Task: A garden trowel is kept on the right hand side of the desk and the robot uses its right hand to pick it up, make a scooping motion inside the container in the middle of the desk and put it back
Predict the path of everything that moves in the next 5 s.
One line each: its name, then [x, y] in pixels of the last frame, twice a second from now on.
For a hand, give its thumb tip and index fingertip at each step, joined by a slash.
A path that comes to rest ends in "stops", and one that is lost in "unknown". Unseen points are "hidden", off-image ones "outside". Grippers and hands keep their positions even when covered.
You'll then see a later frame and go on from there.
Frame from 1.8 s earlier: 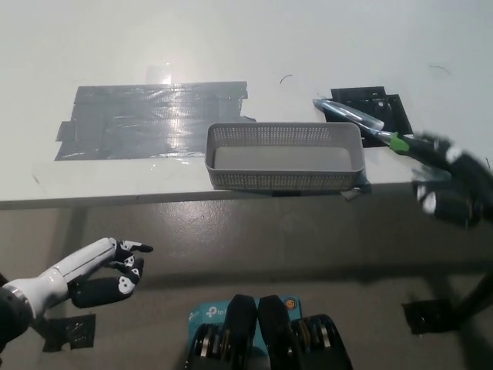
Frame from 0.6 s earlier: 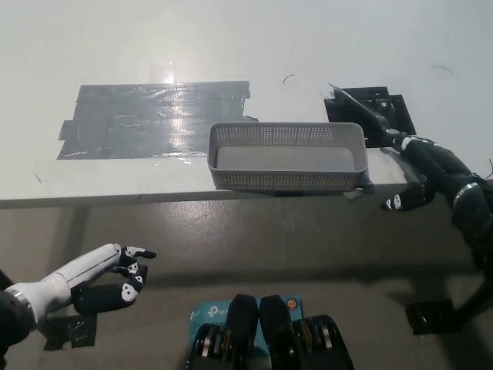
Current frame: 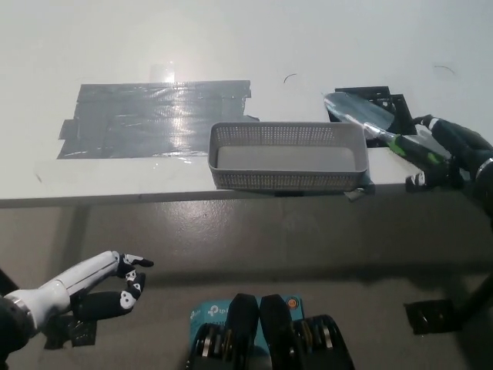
garden trowel with green and black handle: [389, 138] [387, 138] [390, 136] [393, 131] [397, 126] [401, 122] [405, 121] [425, 110] [441, 94] [424, 113] [416, 116]
left robot hand: [142, 274]/[153, 264] [144, 271]/[156, 261] [143, 275]/[155, 265] [143, 275]/[156, 268] [141, 270]/[154, 264] [139, 267]/[152, 262] [139, 268]/[152, 264] [138, 268]/[151, 264] [137, 273]/[149, 267] [138, 275]/[151, 269] [137, 281]/[150, 274]
right robot hand: [408, 187]/[412, 121] [400, 176]/[408, 132] [402, 163]/[407, 126] [407, 151]/[404, 119] [407, 146]/[401, 116] [406, 145]/[403, 112] [412, 142]/[415, 111] [435, 131]/[439, 100] [450, 113]/[456, 86] [432, 134]/[430, 124] [430, 140]/[423, 139]

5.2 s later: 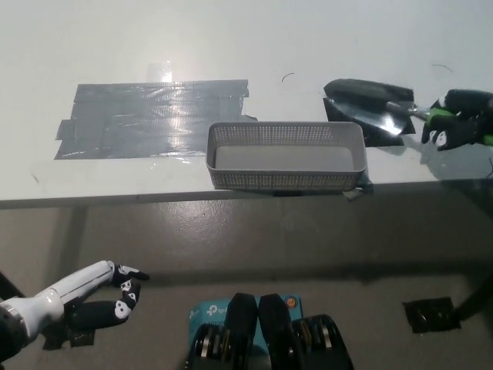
garden trowel with green and black handle: [414, 113] [428, 49] [426, 54] [428, 99] [421, 106] [408, 134] [407, 143] [346, 117] [323, 142] [317, 156] [308, 154]
grey perforated plastic basket: [287, 156] [287, 156] [287, 156] [287, 156] [287, 156] [287, 156] [289, 156] [291, 156] [291, 157] [285, 157] [277, 156]
left robot hand: [136, 284]/[149, 277] [132, 284]/[146, 274] [129, 274]/[143, 266] [129, 274]/[142, 267] [130, 267]/[143, 260] [136, 256]/[148, 250] [141, 255]/[153, 250] [145, 259]/[156, 252] [147, 260]/[158, 253] [150, 264]/[161, 255] [156, 268]/[166, 261]
right robot hand: [434, 139]/[424, 140] [469, 82]/[450, 79] [471, 74]/[461, 84] [462, 117]/[455, 129] [448, 123]/[442, 135] [443, 151]/[435, 162] [446, 160]/[434, 160] [385, 130]/[375, 132] [360, 153]/[345, 152] [351, 173]/[339, 166] [337, 172]/[329, 165]

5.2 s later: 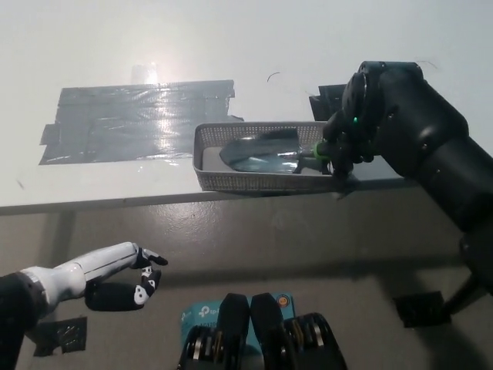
garden trowel with green and black handle: [303, 152] [290, 143] [293, 110] [315, 73] [317, 25] hidden [425, 89] [446, 107] [438, 110] [423, 118] [409, 129]
grey perforated plastic basket: [273, 156] [260, 153] [256, 149] [270, 142] [283, 147] [287, 151] stops
left robot hand: [158, 271]/[168, 263] [163, 280]/[173, 277] [168, 291]/[177, 287] [166, 307]/[175, 302] [164, 316]/[174, 308] [161, 323]/[171, 314] [153, 329]/[163, 319] [147, 332]/[158, 322] [148, 330]/[158, 321] [147, 325]/[157, 316] [146, 320]/[155, 309]
right robot hand: [330, 170]/[324, 164] [317, 161]/[312, 162] [316, 140]/[308, 145] [330, 113]/[316, 115] [337, 54]/[315, 47] [378, 15]/[357, 4] [418, 87]/[401, 77] [450, 150]/[437, 141] [442, 153]/[431, 144] [434, 151]/[424, 130] [428, 150]/[419, 113]

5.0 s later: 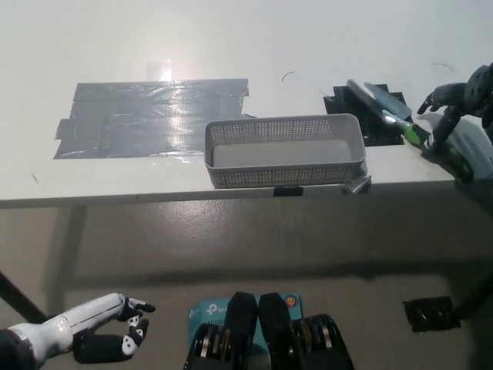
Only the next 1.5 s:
right robot hand: [428, 150]/[419, 113] [422, 111]/[407, 57] [413, 131]/[396, 78] [411, 254]/[398, 205]

